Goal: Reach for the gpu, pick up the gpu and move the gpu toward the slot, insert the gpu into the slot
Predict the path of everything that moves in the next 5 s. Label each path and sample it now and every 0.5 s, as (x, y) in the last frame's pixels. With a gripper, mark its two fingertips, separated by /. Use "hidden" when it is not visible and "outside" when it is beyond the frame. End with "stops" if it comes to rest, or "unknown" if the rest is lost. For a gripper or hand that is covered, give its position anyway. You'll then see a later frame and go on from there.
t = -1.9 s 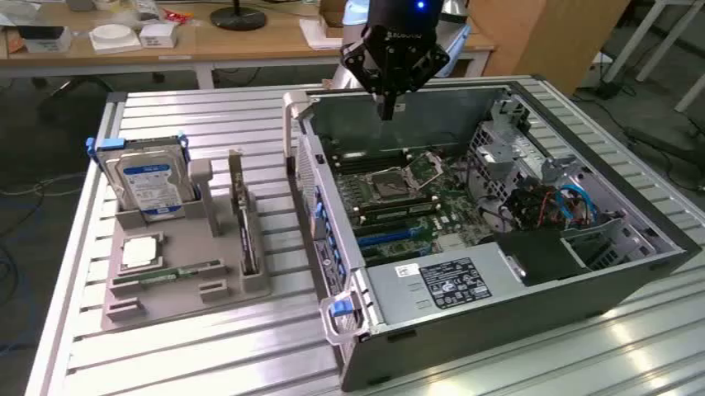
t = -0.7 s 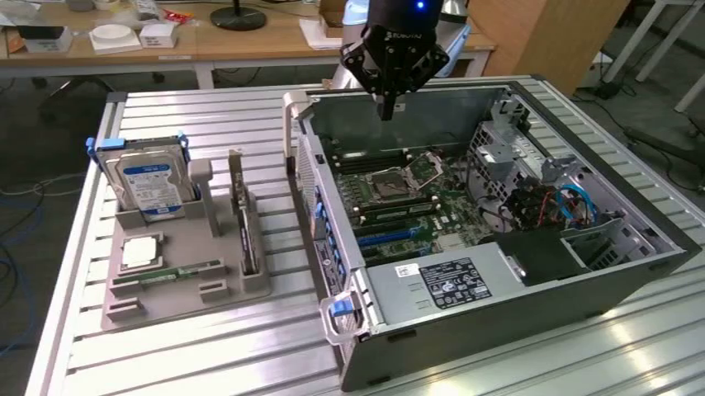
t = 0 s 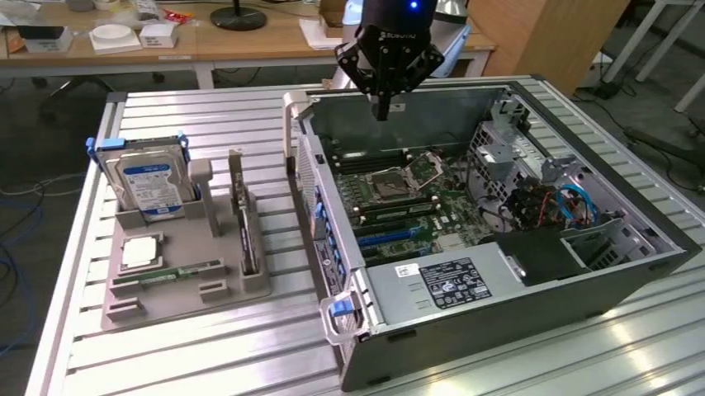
gripper: (379, 117)/(379, 117) (375, 117)/(375, 117) (371, 118)/(371, 118) (366, 118)/(366, 118) (361, 118)/(361, 118) (358, 119)/(357, 119) (354, 119)/(354, 119) (350, 120)/(350, 120) (346, 120)/(346, 120) (342, 120)/(342, 120) (337, 121)/(337, 121)

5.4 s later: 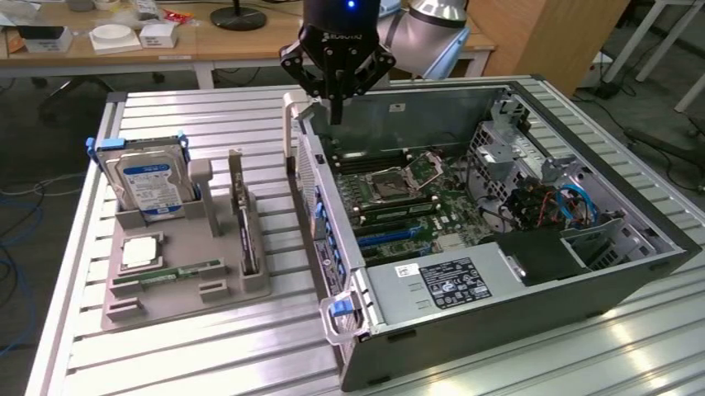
gripper: (334, 121)/(334, 121) (329, 122)/(329, 122) (324, 122)/(324, 122) (319, 123)/(319, 123) (313, 123)/(313, 123) (308, 124)/(308, 124) (303, 124)/(302, 124) (297, 125)/(297, 125) (292, 126)/(291, 126) (286, 126)/(286, 126) (280, 127)/(279, 127)

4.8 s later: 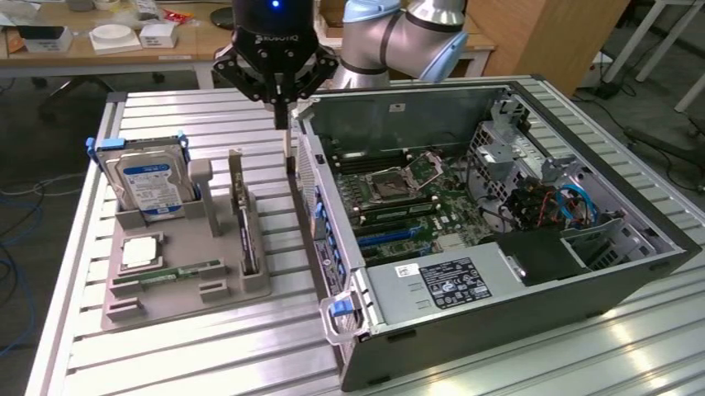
gripper: (282, 127)/(282, 127) (276, 127)/(276, 127) (270, 128)/(270, 128) (265, 129)/(265, 129) (259, 130)/(259, 130) (253, 131)/(253, 131) (247, 131)/(247, 131) (241, 132)/(241, 132) (236, 133)/(236, 133) stops

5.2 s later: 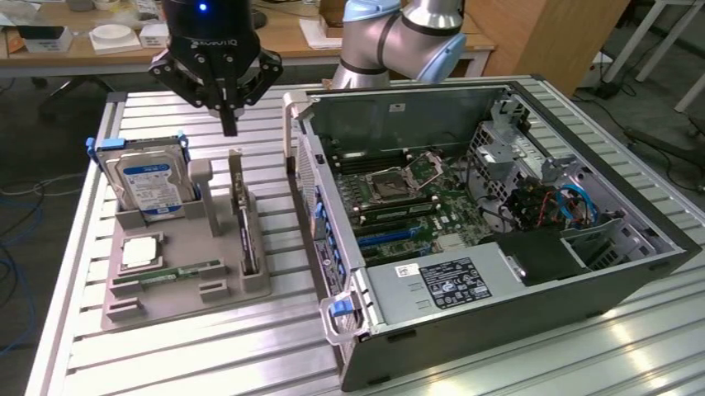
gripper: (232, 134)/(232, 134) (223, 134)/(223, 134) (221, 135)/(221, 135) (220, 135)/(220, 135) (220, 135)/(220, 135) (223, 135)/(216, 135) (230, 134)/(207, 135) (237, 133)/(198, 135) (239, 132)/(195, 136) (239, 135)/(196, 141) (240, 141)/(197, 147)

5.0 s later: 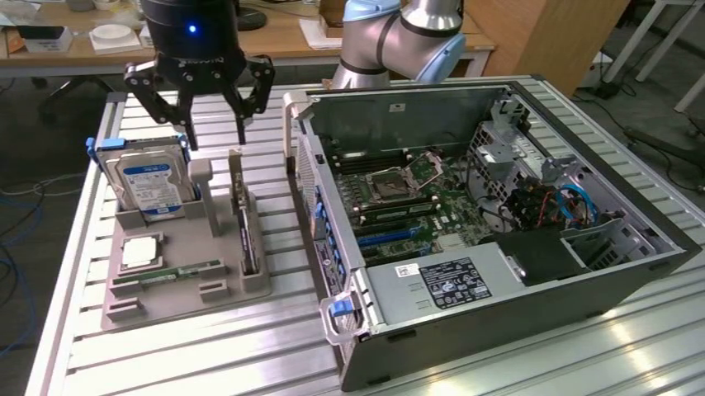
gripper: (240, 141)/(197, 147) (241, 149)/(199, 155) (242, 154)/(200, 160) (244, 161)/(202, 167) (245, 166)/(204, 172) (246, 170)/(205, 176) (247, 176)/(207, 182) (249, 182)/(209, 188) (252, 186)/(213, 193) (254, 191)/(216, 197) (255, 195)/(217, 202)

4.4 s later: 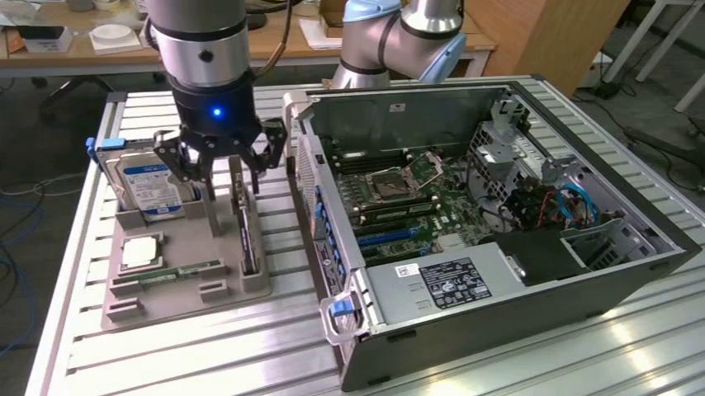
gripper: (254, 190)/(216, 196) (255, 194)/(217, 201) (256, 199)/(218, 205) (256, 203)/(219, 209) (257, 207)/(220, 214) (257, 211)/(221, 218) (258, 214)/(222, 221) (258, 217)/(222, 222) (259, 219)/(223, 224) stops

